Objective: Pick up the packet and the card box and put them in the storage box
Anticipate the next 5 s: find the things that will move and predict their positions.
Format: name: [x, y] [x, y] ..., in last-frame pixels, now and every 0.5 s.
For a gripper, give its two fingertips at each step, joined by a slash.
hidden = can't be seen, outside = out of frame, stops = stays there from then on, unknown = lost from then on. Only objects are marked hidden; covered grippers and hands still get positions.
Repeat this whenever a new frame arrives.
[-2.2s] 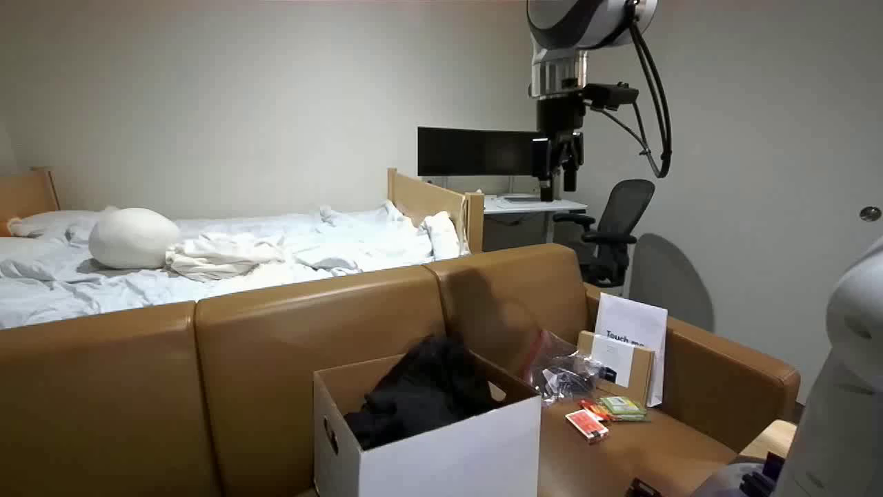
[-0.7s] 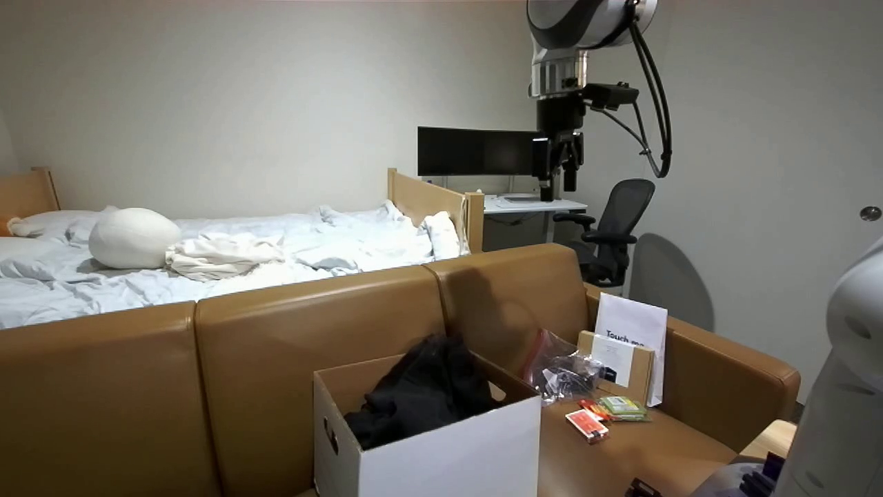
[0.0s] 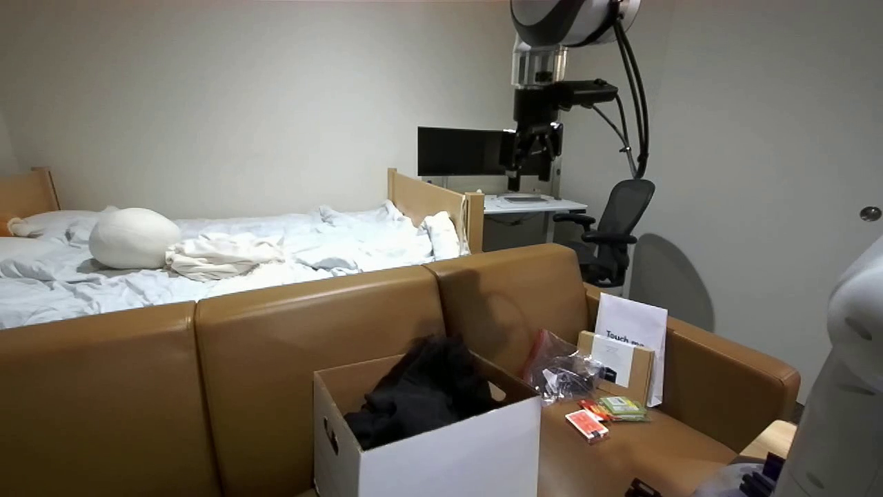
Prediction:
gripper: [543, 181]/[515, 190] [547, 200]/[514, 206] [579, 224]/[545, 228] [589, 236]/[554, 239] [576, 253]/[542, 255] [577, 315]/[545, 314] [598, 337]/[567, 337] [597, 347]/[567, 347] [607, 399]/[578, 403] [610, 383]/[583, 386] [607, 395]/[579, 401]

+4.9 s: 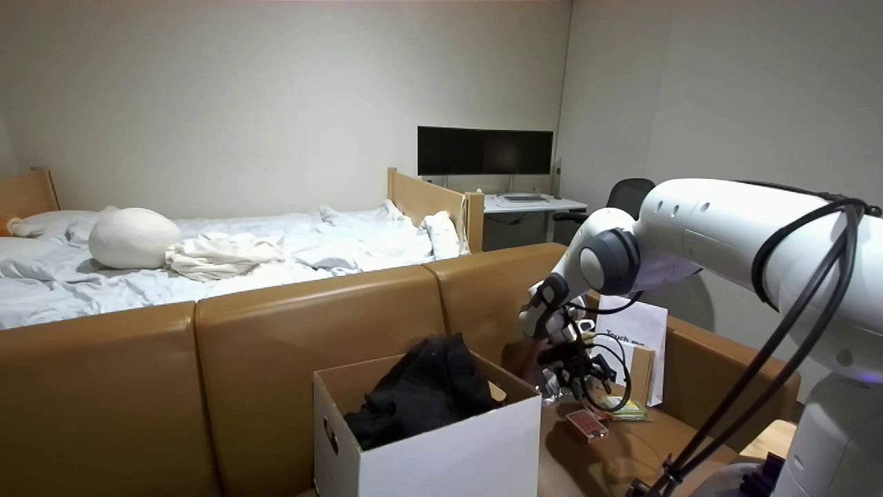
red-orange packet: [596, 410] [596, 410] [596, 410] [596, 410] [599, 413] [600, 414] [600, 414] [604, 419] [620, 429] stops
gripper: [609, 393]/[581, 398] [612, 399]/[583, 407] [617, 404]/[588, 413] [609, 411]/[580, 416] [622, 421]/[591, 418] [611, 420]/[585, 410] [608, 404]/[592, 390] [615, 410]/[608, 398] [620, 419]/[617, 410] [620, 414]/[619, 405] [636, 410]/[639, 403]

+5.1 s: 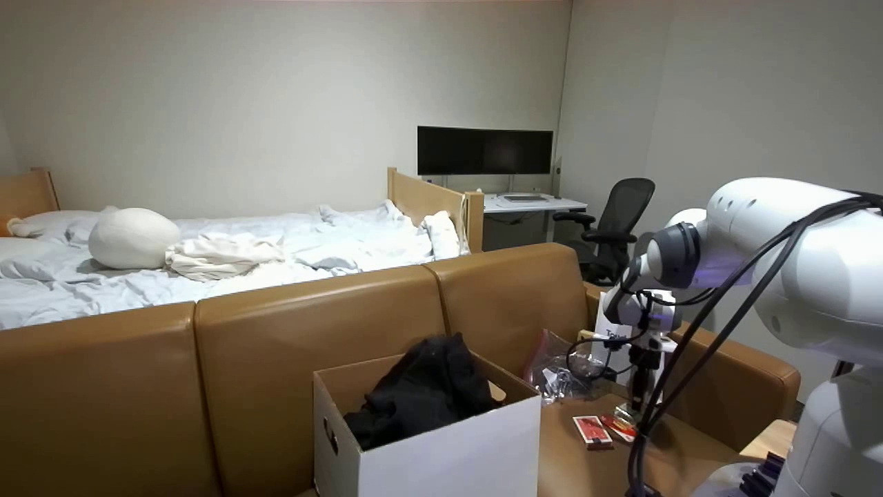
green packet: [636, 416] [636, 416] [632, 417] [636, 417] [640, 418] [643, 418] [645, 418] [648, 419] [653, 420] stops
red-orange packet: [621, 429] [621, 430] [622, 432] [630, 434] [638, 436] [645, 438] [647, 439] [652, 440] [657, 442] stops
gripper: [637, 411]/[640, 404] [632, 411]/[640, 407] [624, 412]/[637, 407] [593, 399]/[604, 392] [588, 399]/[598, 395] [618, 410]/[622, 410] [611, 395]/[613, 392] [621, 410]/[627, 407] [616, 419]/[627, 411] [619, 416]/[637, 411] [645, 398]/[666, 407]

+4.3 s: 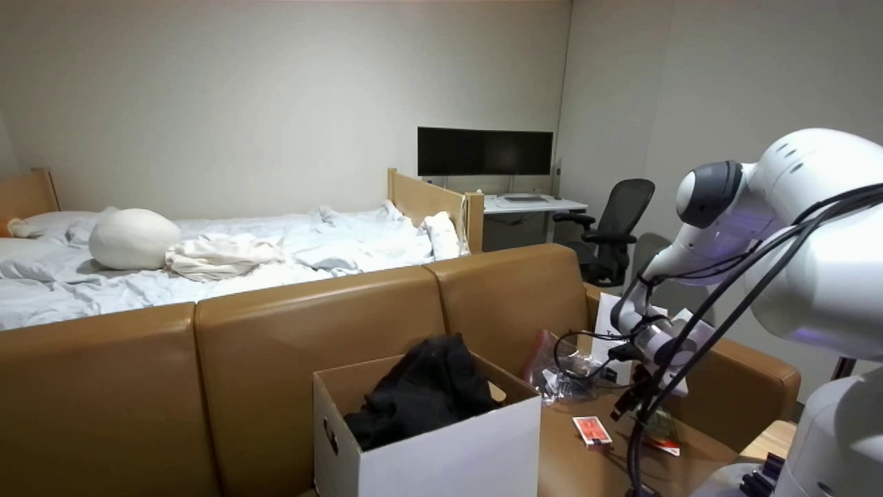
green packet: [655, 421] [655, 421] [655, 421] [655, 421] [655, 421] [655, 424] [655, 421] [654, 420] [642, 417] [626, 413] [608, 409]
red-orange packet: [660, 443] [659, 443] [659, 443] [658, 443] [658, 443] [658, 443] [658, 442] [662, 442] [648, 437] [634, 431] [622, 425]
gripper: [614, 418]/[628, 409] [637, 406]/[656, 408] [637, 390]/[660, 405] [632, 398]/[662, 417] [646, 400]/[681, 418] [647, 416]/[682, 421] [640, 416]/[672, 417] [639, 414]/[669, 415] [609, 406]/[635, 406] [597, 402]/[621, 403] [568, 398]/[588, 400]

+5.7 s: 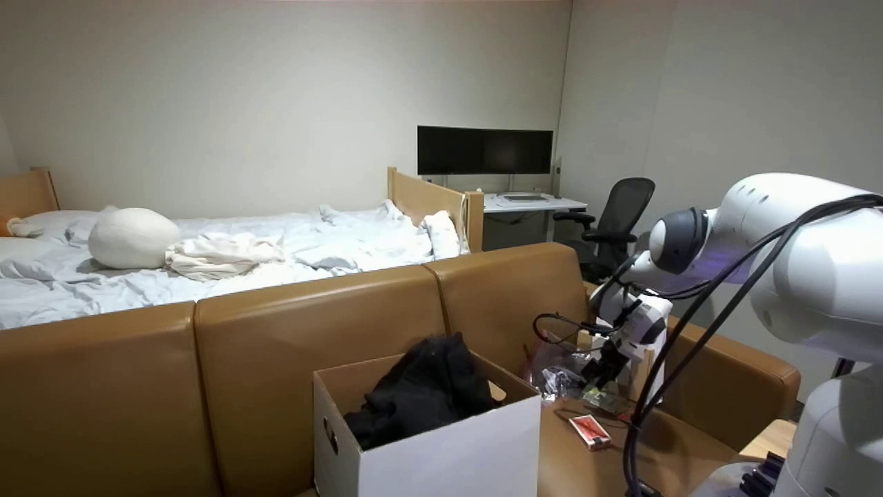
green packet: [607, 402] [609, 402] [617, 403] [627, 407] [637, 411] [611, 410] [596, 405] stops
red-orange packet: [631, 417] [634, 414] [640, 414] [647, 418] [654, 421] [628, 418] [611, 414] stops
gripper: [581, 389]/[597, 389] [587, 390]/[602, 390] [598, 387]/[616, 383] [603, 399]/[622, 391] [617, 414]/[636, 406] [593, 408]/[610, 400] [578, 403]/[593, 394] [579, 396]/[594, 385] [581, 394]/[596, 383] [582, 396]/[596, 386] [585, 399]/[599, 390]

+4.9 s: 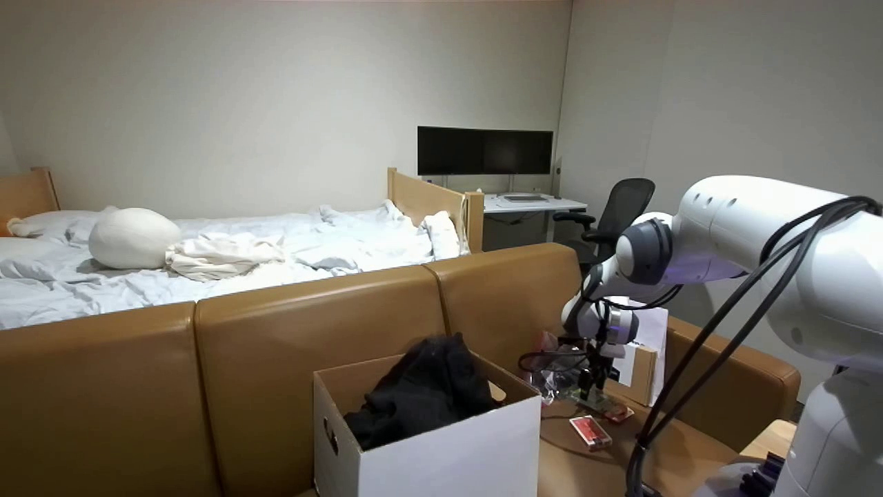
green packet: [593, 400] [593, 400] [594, 400] [596, 400] [600, 399] [604, 398] [607, 401] [602, 407] [590, 409] [579, 406] [575, 405]
gripper: [584, 399]/[599, 389] [586, 400]/[601, 390] [589, 401]/[600, 393] [591, 400]/[595, 397] [592, 398]/[599, 394] [594, 396]/[608, 389] [584, 400]/[598, 395] [579, 402]/[591, 400] [567, 411]/[575, 413] [574, 403]/[578, 403] [575, 399]/[574, 391]

